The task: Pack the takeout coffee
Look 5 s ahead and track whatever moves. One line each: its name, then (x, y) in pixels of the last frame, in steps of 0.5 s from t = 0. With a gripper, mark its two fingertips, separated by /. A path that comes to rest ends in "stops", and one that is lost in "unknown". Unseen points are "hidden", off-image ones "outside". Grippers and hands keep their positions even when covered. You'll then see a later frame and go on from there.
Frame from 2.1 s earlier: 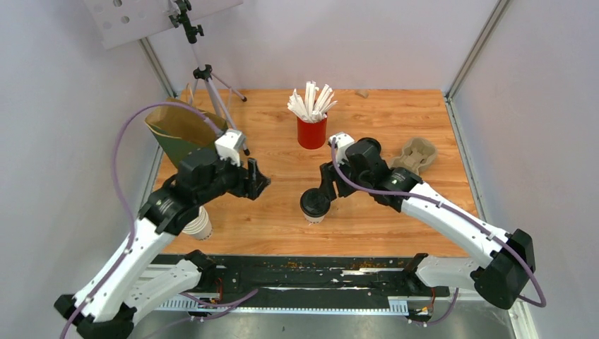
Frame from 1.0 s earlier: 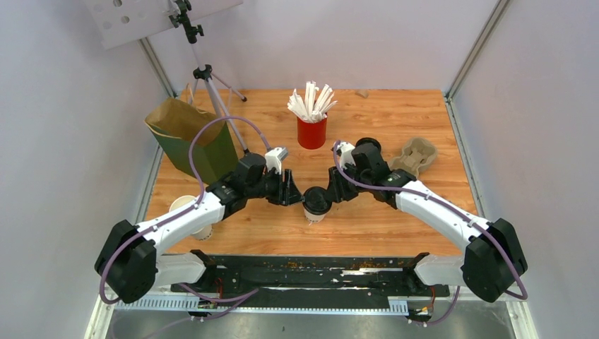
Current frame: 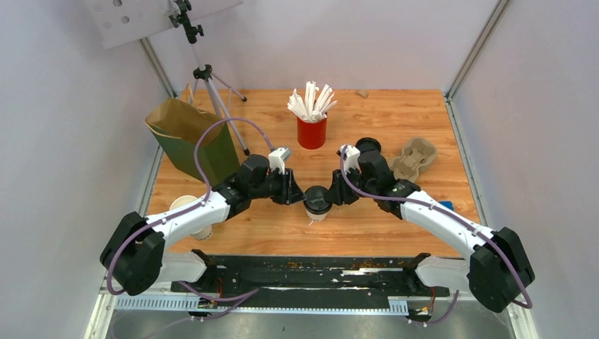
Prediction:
robot's right gripper: (325, 197)/(330, 195) (326, 197)/(332, 195) (328, 201)/(337, 198) (326, 186)/(336, 182) (320, 186)/(327, 182) (324, 188)/(329, 185) (325, 187)/(328, 185) (326, 188)/(329, 187) (326, 188)/(329, 188) (327, 184)/(338, 182) (333, 188)/(346, 188)

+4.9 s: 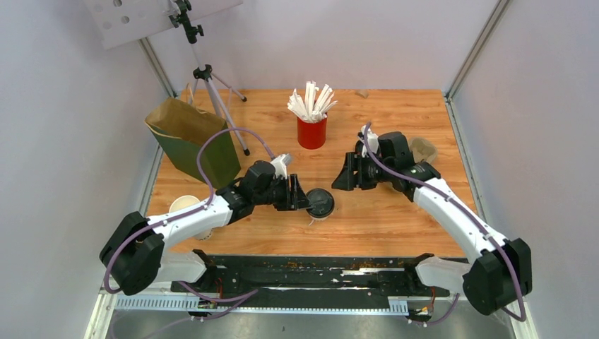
robot's left gripper: (303, 205)/(313, 205) (296, 195)/(307, 196) (300, 183)/(310, 186) (298, 198)/(307, 199) (304, 203)/(313, 201) (307, 207)/(316, 204) (306, 211)/(316, 207) (311, 210)/(320, 205) stops
robot's right gripper: (332, 186)/(346, 184) (325, 199)/(339, 201) (324, 199)/(334, 201) (320, 193)/(328, 191) (315, 190)/(318, 189) stops

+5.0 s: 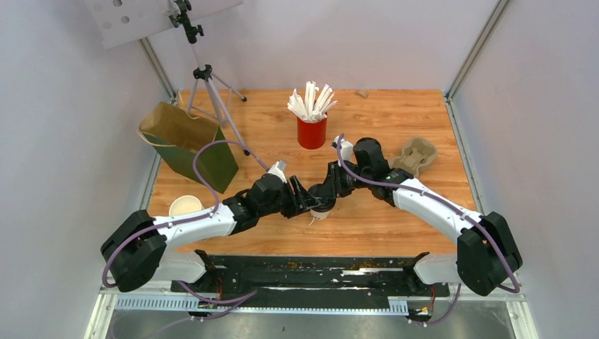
robot's left gripper: (310, 207)/(319, 202) (305, 203)/(317, 200) (307, 178)/(321, 181) (310, 184)/(321, 190) (310, 185)/(317, 189) (302, 191)/(309, 194) (297, 193)/(307, 197) (300, 187)/(309, 190) stops
robot's right gripper: (317, 193)/(320, 192) (315, 187)/(326, 184) (329, 195)/(343, 201) (329, 200)/(336, 204) (327, 200)/(332, 202) (322, 196)/(329, 196) (322, 198)/(333, 197) (322, 199)/(328, 199) stops

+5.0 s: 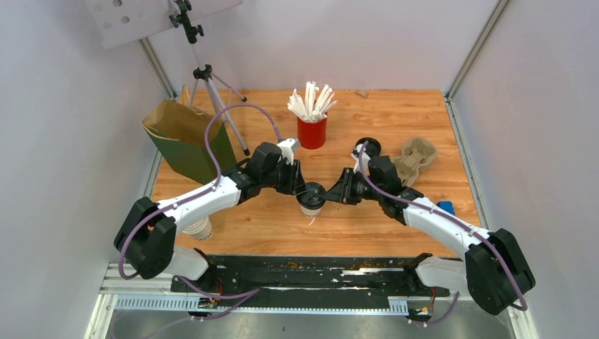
white coffee cup with black lid: (311, 199) (311, 199) (311, 199) (311, 199) (311, 199) (311, 199) (314, 198) (340, 198) (380, 200) stops
robot's left gripper: (301, 190)/(307, 191) (304, 181)/(313, 184) (282, 147)/(304, 153) (226, 150)/(256, 158) (220, 159)/(250, 168) (215, 161)/(245, 169) (212, 160)/(243, 169) (213, 162)/(244, 170) (214, 163)/(244, 171) (223, 173)/(252, 179) (197, 189)/(224, 185)
robot's right gripper: (323, 198)/(325, 199) (324, 191)/(330, 191) (313, 186)/(334, 178) (298, 197)/(319, 181) (300, 200)/(321, 182) (301, 202)/(321, 184) (303, 199)/(322, 184) (328, 195)/(349, 184) (371, 194)/(395, 192) (371, 193)/(400, 193) (368, 181)/(398, 180)

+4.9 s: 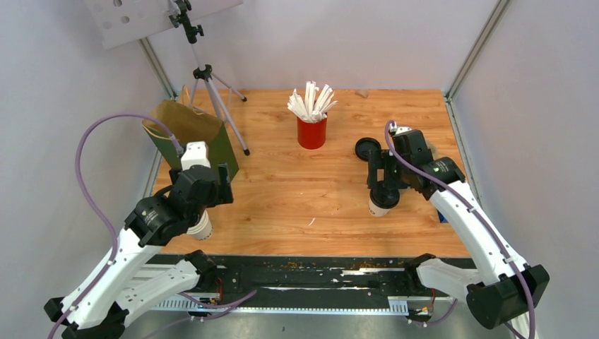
white paper cup: (190, 214) hidden hidden hidden hidden hidden (195, 210) (188, 194) (210, 182) (260, 184) (290, 187)
robot's left gripper: (199, 187)/(228, 184) (193, 204)/(206, 199) (197, 204)/(197, 204) (192, 202)/(192, 202) (193, 201)/(193, 201) (194, 199)/(194, 198) (191, 189)/(191, 189) (183, 178)/(183, 178) (207, 172)/(207, 172) (274, 177)/(274, 177) (305, 179)/(306, 180)

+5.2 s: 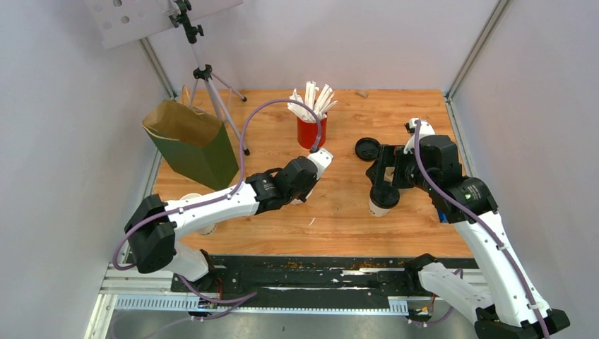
black plastic lid: (368, 148) (368, 148) (368, 148) (368, 148) (368, 148) (370, 147) (374, 144) (376, 137) (364, 138) (328, 172) (307, 190)
robot's left gripper: (305, 181)/(307, 183) (287, 159)/(311, 176) (239, 155)/(267, 172) (231, 171)/(257, 190) (231, 173)/(256, 192) (235, 171)/(260, 191) (238, 168)/(263, 188) (238, 168)/(263, 188) (246, 159)/(270, 182) (285, 167)/(291, 189) (304, 197)/(300, 212)
robot's right gripper: (367, 172)/(396, 171) (364, 169)/(393, 168) (345, 136)/(367, 135) (359, 128)/(368, 127) (377, 144)/(387, 143) (382, 148)/(385, 148) (387, 139)/(388, 139) (394, 133)/(395, 133) (383, 129)/(384, 130) (339, 170)/(339, 170) (317, 185)/(318, 185)

